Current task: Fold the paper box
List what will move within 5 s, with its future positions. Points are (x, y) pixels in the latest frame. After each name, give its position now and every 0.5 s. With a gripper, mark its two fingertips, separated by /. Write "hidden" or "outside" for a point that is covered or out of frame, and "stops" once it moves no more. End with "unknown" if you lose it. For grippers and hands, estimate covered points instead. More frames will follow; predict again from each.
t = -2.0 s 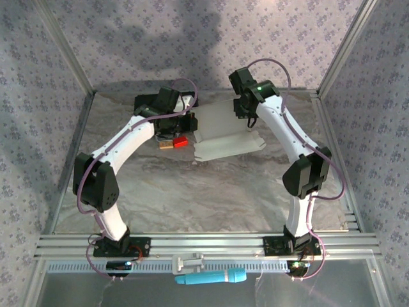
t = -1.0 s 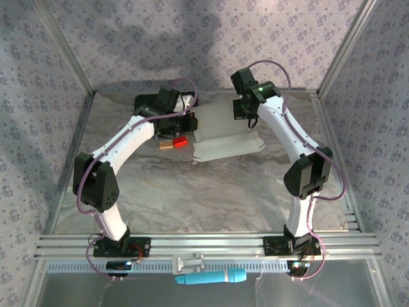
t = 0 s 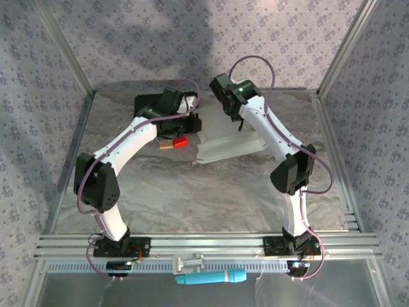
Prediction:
white paper box: (229, 133) (226, 134) (226, 134) (226, 161) (227, 166) (227, 167) (224, 169) (222, 169) (223, 169) (224, 169) (226, 169)
robot's left gripper: (200, 127)/(200, 127) (199, 127)/(200, 127) (200, 128)/(201, 128) (203, 150)/(204, 150) (207, 156)/(209, 156) (208, 156)/(208, 156) (203, 159)/(203, 159) (202, 158)/(202, 158) (196, 157)/(204, 157) stops
robot's right gripper: (252, 111)/(252, 110) (251, 112)/(259, 111) (253, 116)/(253, 116) (254, 147)/(254, 147) (256, 156)/(256, 156) (256, 156)/(256, 156) (253, 159)/(254, 159) (251, 158)/(252, 158) (252, 159)/(253, 159) (254, 159)/(254, 159) (256, 159)/(256, 159)

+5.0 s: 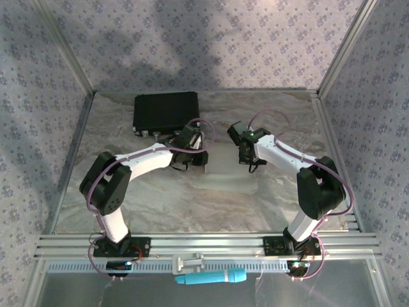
white paper box: (226, 169) (226, 169) (225, 168) (225, 170) (225, 168) (238, 161) (229, 165) stops
robot's left gripper: (198, 159)/(205, 159) (200, 159)/(208, 159) (206, 156)/(208, 156) (203, 159)/(203, 159) (200, 158)/(210, 158) (175, 145)/(182, 141) (198, 166)/(204, 162) (209, 162)/(215, 158) (209, 162)/(215, 158) (207, 159)/(215, 155) (187, 149)/(196, 147)
robot's right gripper: (256, 159)/(256, 159) (256, 159)/(256, 159) (255, 159)/(255, 159) (253, 160)/(253, 160) (254, 160)/(255, 160) (265, 178)/(265, 179) (240, 183)/(244, 193) (236, 139)/(247, 149) (214, 150)/(227, 152) (218, 146)/(221, 147) (236, 138)/(236, 139)

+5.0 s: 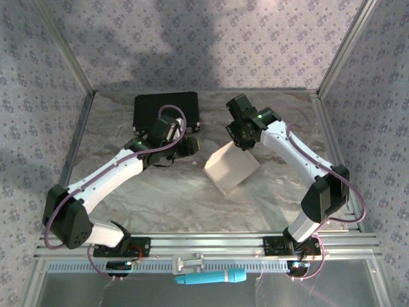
white paper box: (231, 166) (229, 162) (231, 161) (231, 159) (232, 155) (233, 152) (228, 157) (217, 162) (217, 161) (215, 156) (214, 151)
robot's left gripper: (187, 149)/(196, 147) (184, 157)/(193, 159) (190, 151)/(199, 156) (196, 147)/(203, 151) (201, 145)/(203, 147) (204, 146)/(204, 147) (198, 148)/(199, 148) (189, 148)/(189, 148) (189, 147)/(189, 147) (187, 144)/(187, 144) (188, 137)/(188, 137)
robot's right gripper: (236, 138)/(236, 139) (235, 134)/(238, 143) (257, 121)/(270, 127) (255, 148)/(268, 144) (255, 141)/(264, 136) (254, 142)/(259, 139) (255, 137)/(265, 133) (245, 144)/(252, 137) (240, 143)/(245, 139) (241, 142)/(241, 142) (240, 136)/(240, 136)

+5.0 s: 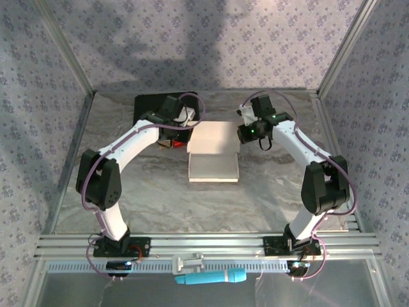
white paper box: (214, 151) (222, 147) (224, 145) (227, 142) (228, 141) (229, 139) (231, 146) (234, 150) (238, 150) (240, 154) (239, 155)
robot's left gripper: (188, 137)/(188, 137) (197, 132)/(197, 132) (204, 127)/(204, 127) (206, 132)/(206, 132) (207, 129)/(207, 129) (208, 136)/(208, 136) (211, 140)/(211, 140) (214, 144)/(214, 144) (214, 145)/(215, 145) stops
robot's right gripper: (240, 135)/(241, 135) (245, 129)/(246, 129) (249, 134)/(249, 134) (251, 138)/(251, 138) (251, 130)/(252, 130) (252, 139)/(252, 139) (248, 142)/(256, 145) (248, 144)/(256, 155) (248, 130)/(252, 143) (246, 132)/(247, 144) (246, 143)/(246, 143)

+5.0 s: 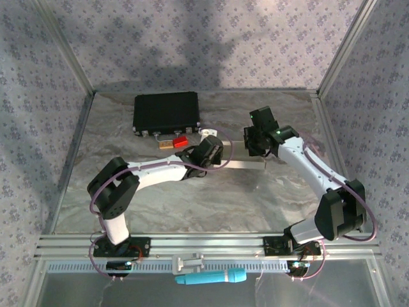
white paper box: (239, 155) (230, 155) (233, 159) (235, 163) (238, 165) (241, 165) (242, 167) (242, 168) stops
robot's left gripper: (214, 148)/(214, 148) (206, 155)/(215, 157) (196, 161)/(206, 161) (199, 166)/(208, 163) (209, 168)/(218, 165) (215, 171)/(221, 168) (216, 171)/(220, 169) (216, 171)/(220, 170) (213, 173)/(220, 171) (216, 176)/(221, 174) (219, 174)/(220, 174)
robot's right gripper: (246, 142)/(246, 143) (246, 146)/(246, 147) (246, 159)/(246, 159) (249, 175)/(249, 175) (250, 176)/(253, 184) (258, 168)/(266, 180) (264, 156)/(275, 161) (261, 163)/(271, 166) stops

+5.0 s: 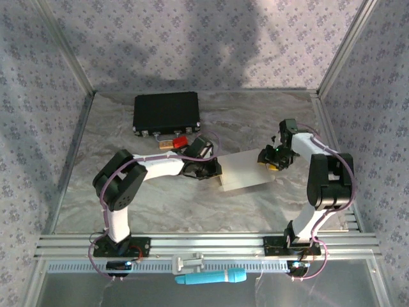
white paper box: (243, 170) (242, 171) (240, 169) (236, 165) (234, 162) (234, 164) (232, 164) (231, 165) (220, 174) (209, 176) (206, 177)
robot's left gripper: (219, 174)/(220, 174) (216, 173)/(216, 173) (213, 173)/(213, 173) (208, 171)/(210, 170) (200, 156)/(207, 156) (214, 162)/(219, 176) (219, 163)/(222, 177) (219, 167)/(221, 173) (208, 173)/(210, 180) (198, 176)/(200, 182) (197, 175)/(198, 181)
robot's right gripper: (260, 163)/(269, 167) (257, 155)/(269, 163) (253, 161)/(263, 169) (247, 155)/(253, 162) (250, 152)/(252, 158) (249, 155)/(251, 161) (248, 156)/(250, 162) (246, 158)/(249, 169) (262, 145)/(270, 154) (236, 166)/(247, 162) (231, 163)/(241, 157)

